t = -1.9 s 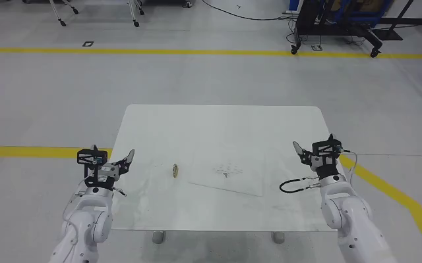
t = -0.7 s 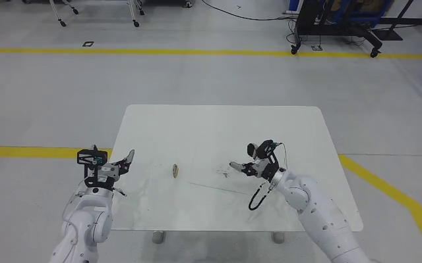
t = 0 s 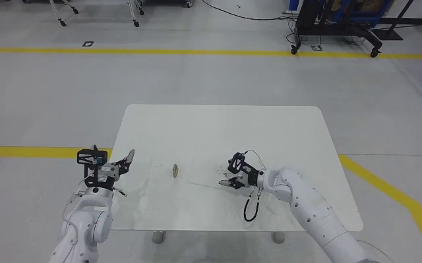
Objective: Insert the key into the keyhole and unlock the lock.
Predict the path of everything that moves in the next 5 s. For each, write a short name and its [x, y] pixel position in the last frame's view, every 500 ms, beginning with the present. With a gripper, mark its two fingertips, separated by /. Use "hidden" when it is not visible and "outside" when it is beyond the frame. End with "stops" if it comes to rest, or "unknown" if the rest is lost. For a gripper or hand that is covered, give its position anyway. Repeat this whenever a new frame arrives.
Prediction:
small metal key: [226, 175] [226, 173] hidden hidden hidden hidden hidden hidden hidden [237, 153] [241, 141]
robot's left gripper: [97, 146]/[139, 151] [97, 146]/[139, 151] [97, 146]/[139, 151] [97, 146]/[139, 151] [148, 136]/[185, 153] [187, 142]/[213, 172] [196, 141]/[212, 171] [197, 153]/[210, 183] [202, 147]/[218, 176] [197, 140]/[217, 169] [181, 130]/[211, 149]
robot's right gripper: [219, 185]/[231, 162] [224, 173]/[224, 172] [225, 170]/[225, 169] [225, 171]/[225, 170] [225, 171]/[225, 170] [225, 171]/[225, 170] [225, 171]/[225, 170] [225, 171]/[225, 170] [229, 163]/[230, 163] [235, 154]/[235, 154] [241, 138]/[241, 138]

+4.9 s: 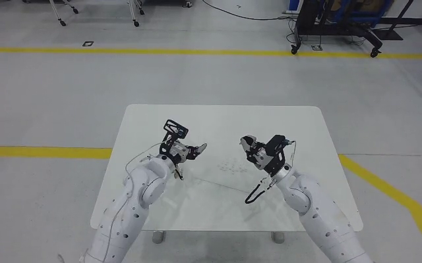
small metal key: [241, 141] [242, 137] [233, 138] [225, 139] [217, 140] [215, 141] [212, 143] [211, 143] [210, 143] [211, 139] [214, 143]
robot's left gripper: [180, 129]/[210, 148] [190, 132]/[217, 149] [195, 136]/[187, 132] [199, 137]/[189, 137] [211, 144]/[209, 145] [211, 143]/[209, 144] [211, 143]/[210, 143] [209, 141]/[209, 141] [209, 141]/[209, 141] [207, 138]/[207, 138] [209, 141]/[209, 141]
robot's right gripper: [241, 139]/[241, 138] [242, 133]/[242, 133] [232, 132]/[232, 132] [223, 133]/[223, 133] [217, 135]/[217, 135] [215, 136]/[215, 136] [214, 137]/[214, 137] [213, 138]/[213, 138] [212, 138]/[213, 138] [214, 139]/[217, 135] [214, 149]/[222, 139]

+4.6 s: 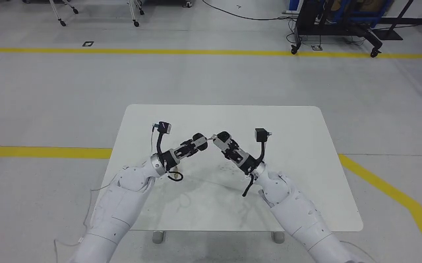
small metal key: [212, 138] [214, 144] [217, 151] [220, 157] [221, 157] [224, 151] stops
robot's left gripper: [207, 138]/[207, 138] [211, 144]/[211, 144] [214, 154]/[214, 154] [216, 156]/[216, 156] [216, 154]/[217, 156] [212, 149]/[218, 162] [172, 146]/[198, 172] [167, 164]/[193, 184] [172, 167]/[186, 177] [173, 168]/[185, 176] [179, 171]/[180, 172]
robot's right gripper: [215, 141]/[219, 136] [218, 151]/[226, 139] [222, 161]/[225, 152] [221, 158]/[223, 154] [222, 156]/[222, 156] [228, 149]/[228, 149] stops

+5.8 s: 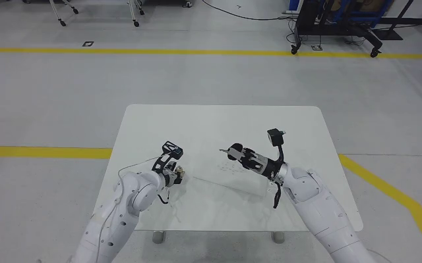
small metal key: [224, 151] [224, 151] [224, 148] [222, 137] [223, 134] [219, 138] [214, 146] [212, 154] [212, 155] [212, 152] [215, 147]
brass padlock: [179, 172] [181, 171] [191, 165] [203, 159] [201, 155] [200, 150] [200, 146] [203, 149] [204, 150] [204, 148] [205, 143]
robot's left gripper: [176, 167]/[187, 175] [178, 170]/[179, 170] [189, 162]/[189, 163] [207, 152]/[207, 152] [204, 149]/[204, 149] [206, 149]/[206, 149] [203, 141]/[203, 141] [206, 144]/[206, 143] [207, 145]/[207, 144] [206, 144]/[206, 143] [204, 140]/[204, 139]
robot's right gripper: [228, 149]/[228, 149] [228, 149]/[228, 149] [228, 149]/[228, 149] [226, 134]/[226, 134] [226, 134]/[226, 134] [226, 129]/[226, 129] [217, 146]/[217, 146] [214, 152]/[214, 153] [213, 151]/[213, 152] [217, 146]/[217, 147] [220, 144]/[220, 144]

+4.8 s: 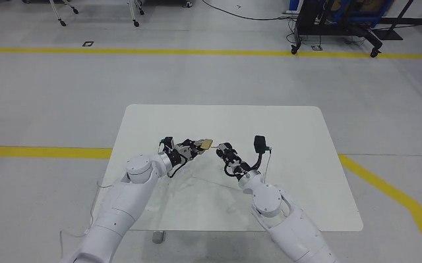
robot's left gripper: [205, 141]/[205, 141] [205, 135]/[205, 135] [206, 135]/[206, 135] [207, 136]/[207, 136] [208, 136]/[208, 136] [209, 136]/[209, 136] [209, 136]/[209, 136] [212, 138]/[211, 138] [204, 131]/[204, 131] [206, 131]/[206, 131] [209, 134]/[209, 134]
robot's right gripper: [220, 144]/[220, 144] [224, 142]/[224, 142] [223, 142]/[223, 142] [223, 143]/[223, 143] [221, 145]/[222, 145] [220, 145]/[221, 145] [216, 147]/[217, 147] [216, 144]/[219, 148] [214, 141]/[220, 155] [215, 142]/[208, 154] [212, 147]/[211, 148]

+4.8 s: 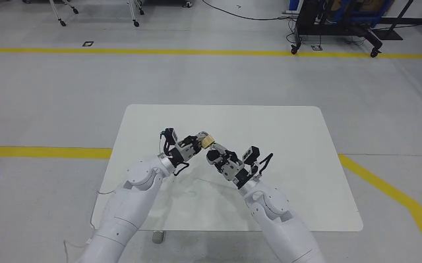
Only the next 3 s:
small metal key: [211, 145] [210, 147] [214, 146] [215, 156] [222, 164] [232, 166] [232, 166]
brass padlock: [206, 140] [207, 141] [208, 139] [211, 148] [219, 155] [229, 159] [229, 159]
robot's left gripper: [208, 133]/[208, 133] [210, 134]/[210, 134] [207, 131]/[207, 131] [208, 133]/[208, 133] [222, 149]/[222, 149] [230, 151]/[230, 151] [216, 148]/[231, 135]
robot's right gripper: [215, 142]/[209, 152] [210, 149]/[210, 149] [215, 147]/[215, 147] [228, 137]/[212, 159] [277, 133]/[264, 155] [280, 133]/[264, 158] [280, 133]/[264, 158]

